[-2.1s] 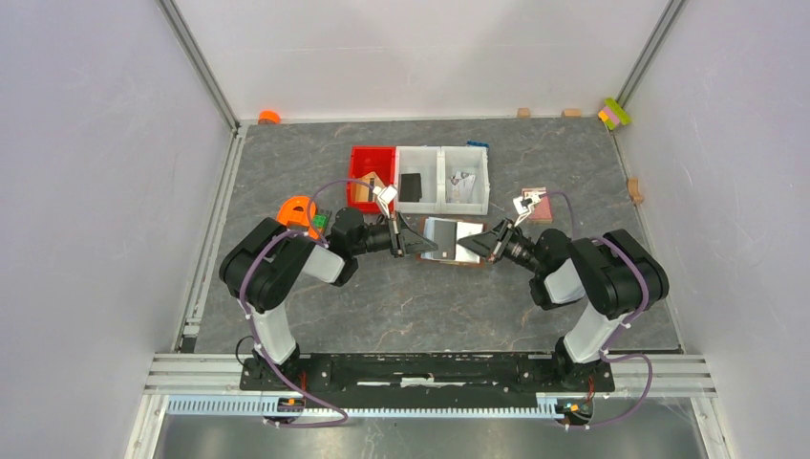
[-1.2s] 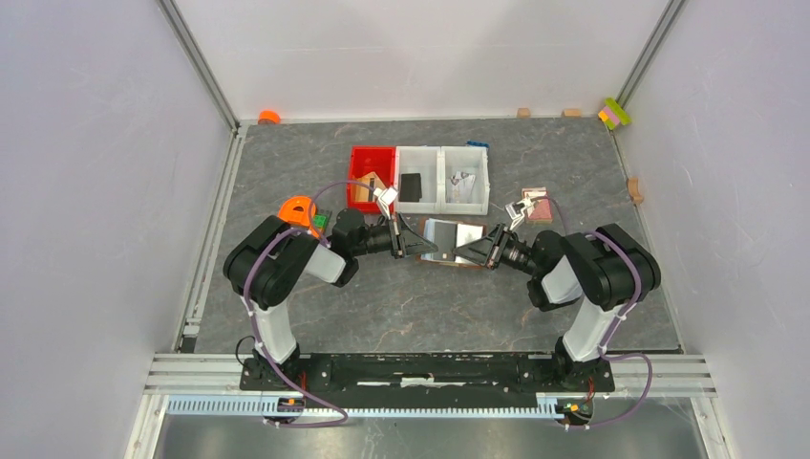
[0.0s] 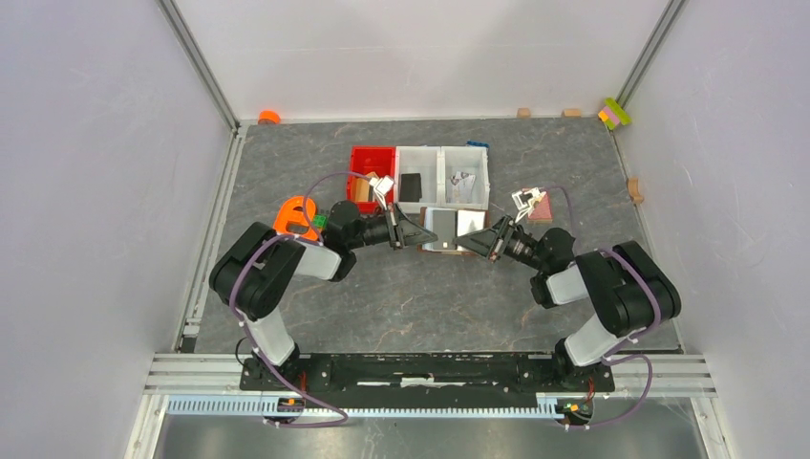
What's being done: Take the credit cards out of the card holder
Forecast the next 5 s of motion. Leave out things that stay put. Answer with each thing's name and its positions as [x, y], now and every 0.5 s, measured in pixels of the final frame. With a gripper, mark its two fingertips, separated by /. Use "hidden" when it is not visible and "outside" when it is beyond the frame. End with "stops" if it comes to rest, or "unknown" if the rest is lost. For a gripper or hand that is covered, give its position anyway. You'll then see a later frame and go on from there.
brown card holder with clear sleeves: [453, 231] [454, 228] [454, 227] [455, 229] [455, 231] [453, 236] [446, 244] stops
black credit card: [444, 229] [442, 227] [443, 227] [443, 230] [443, 233] [441, 238] [436, 249] [433, 255] stops
robot's left gripper: [437, 238]/[437, 238] [435, 237]/[435, 237] [436, 235]/[436, 235] [434, 235]/[434, 235] [436, 241]/[436, 241] [436, 246]/[436, 246] [444, 265]/[445, 267] [440, 270]/[440, 270] stops
robot's right gripper: [455, 239]/[456, 239] [452, 240]/[453, 238] [452, 240]/[454, 237] [452, 239]/[452, 238] [450, 246]/[451, 244] [450, 247]/[450, 246] [443, 251]/[443, 251] [438, 254]/[439, 250] stops

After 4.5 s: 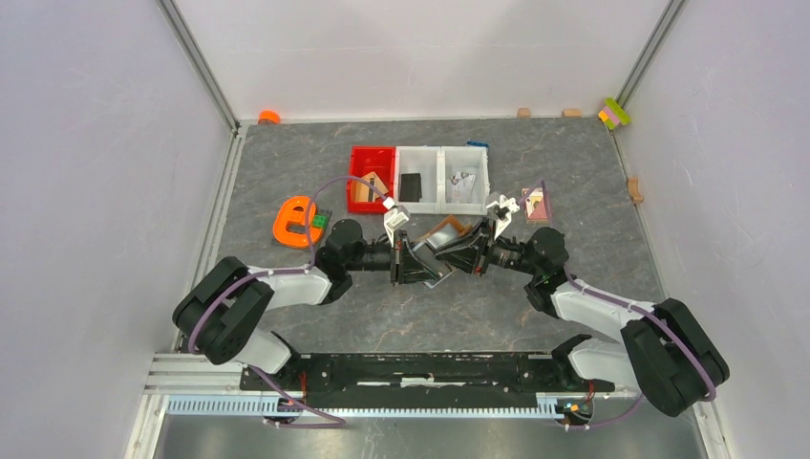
robot's left gripper: [440, 275]/[440, 275] [438, 275]/[438, 275] [440, 269]/[440, 269] [442, 254]/[443, 259] [432, 248]/[434, 252] stops
robot's right gripper: [435, 255]/[436, 252] [434, 255]/[435, 252] [437, 246]/[437, 246] [446, 245]/[446, 245] [450, 244]/[450, 244] [455, 242]/[455, 242] [464, 238]/[464, 238] [459, 242]/[461, 237] [456, 243]/[456, 241] [451, 246]/[452, 245] [448, 243]/[448, 243]

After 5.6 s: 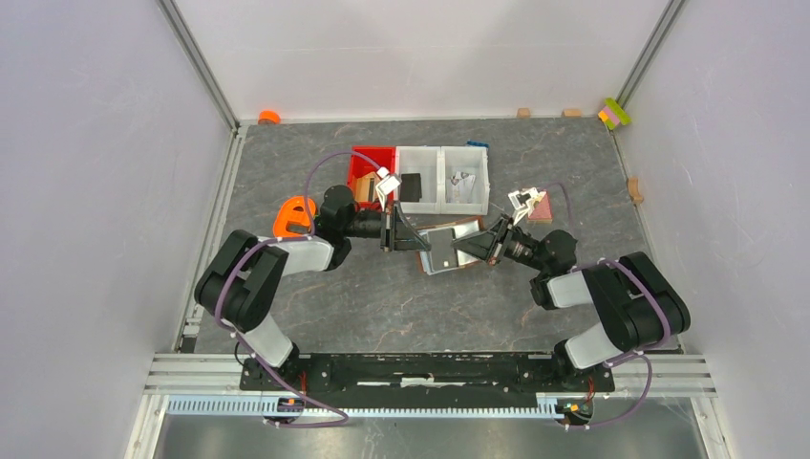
brown card holder with clear sleeves: [451, 246] [450, 243] [449, 240] [444, 235] [428, 238] [415, 250] [419, 256] [423, 262] [426, 260] [431, 257] [433, 259]
black credit card: [443, 249] [448, 245] [454, 242] [460, 233] [457, 213] [442, 196] [428, 192] [414, 188] stops
robot's left gripper: [430, 245]/[430, 245] [425, 241]/[425, 241] [425, 239]/[425, 239] [425, 236]/[425, 236] [407, 229]/[407, 229] [408, 264]/[408, 264] [409, 263]/[409, 263] [408, 262]/[408, 262] [411, 259]/[411, 259] [416, 254]/[416, 254] [422, 258]/[423, 258]
robot's right gripper: [453, 242]/[453, 242] [461, 241]/[461, 241] [457, 245]/[458, 244] [459, 239]/[459, 239] [470, 211]/[470, 211] [437, 198]/[437, 198] [424, 171]/[424, 171] [417, 178]/[420, 178] [427, 181]/[439, 178] [436, 252]/[458, 240] [435, 269]/[457, 254]

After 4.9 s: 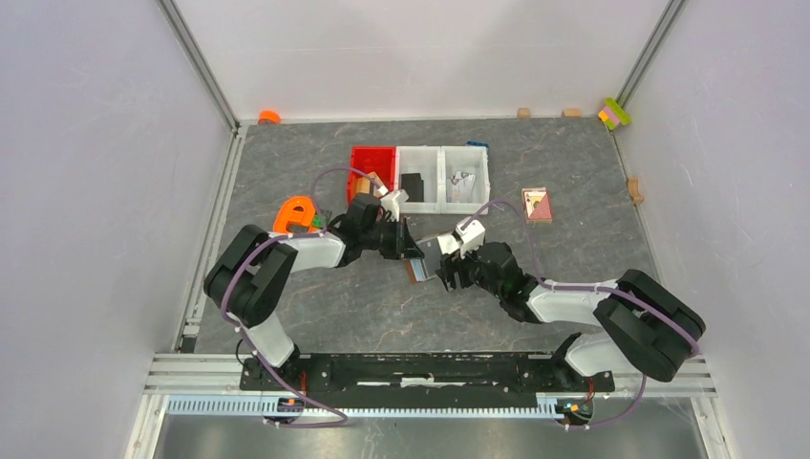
brown card holder with clear sleeves: [433, 257] [434, 264] [435, 262] [437, 258] [438, 255] [437, 254] [435, 255] [434, 254] [436, 245] stops
robot's right gripper: [437, 269]/[459, 254] [432, 270]/[452, 253] [428, 275]/[448, 256] [437, 272]/[446, 264] [444, 263]/[444, 263] [456, 248]/[465, 243] [458, 243]/[486, 230] [448, 249]/[471, 234] [451, 247]/[474, 236] [450, 231]/[474, 228] [456, 235]/[483, 230]

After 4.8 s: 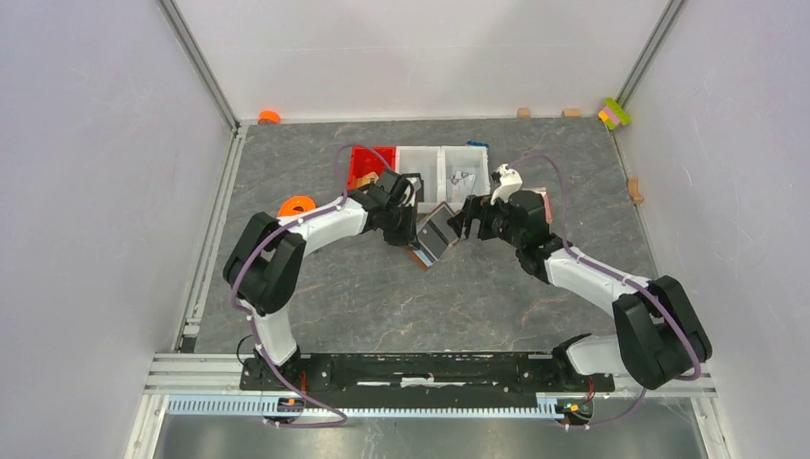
brown card holder with clear sleeves: [434, 236] [445, 247] [444, 251] [440, 253] [437, 254] [440, 251] [439, 246] [435, 260] [431, 264] stops
robot's left gripper: [418, 248]/[418, 248] [422, 258]/[422, 258] [419, 263]/[419, 263] [414, 261]/[414, 261] [412, 261]/[412, 261] [404, 247]/[417, 253] [428, 249]/[434, 251] stops
robot's right gripper: [451, 220]/[479, 215] [459, 238]/[486, 233] [460, 243]/[488, 237] [455, 246]/[466, 242] [454, 247]/[460, 244] [458, 242]/[458, 242] [455, 240]/[455, 240] [453, 254]/[453, 254] [445, 252]/[452, 251] [437, 255]/[451, 250] [441, 250]/[450, 246]

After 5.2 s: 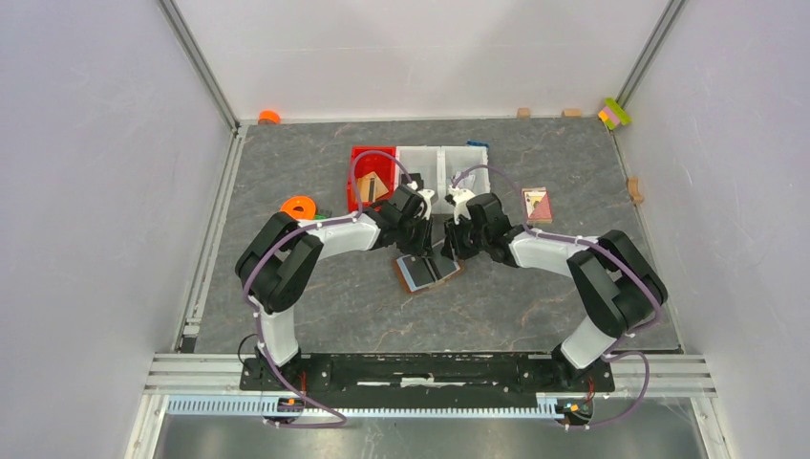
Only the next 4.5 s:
brown card holder with clear sleeves: [428, 266] [425, 266] [428, 264] [434, 260] [437, 257] stops
robot's right gripper: [443, 252]/[449, 250] [438, 258]/[443, 256] [439, 260]/[440, 259] [446, 253]/[446, 253] [448, 246]/[448, 246] [448, 245]/[448, 245] [450, 244]/[450, 244] [460, 243]/[460, 243] [451, 245]/[454, 246] [449, 246]/[449, 246]

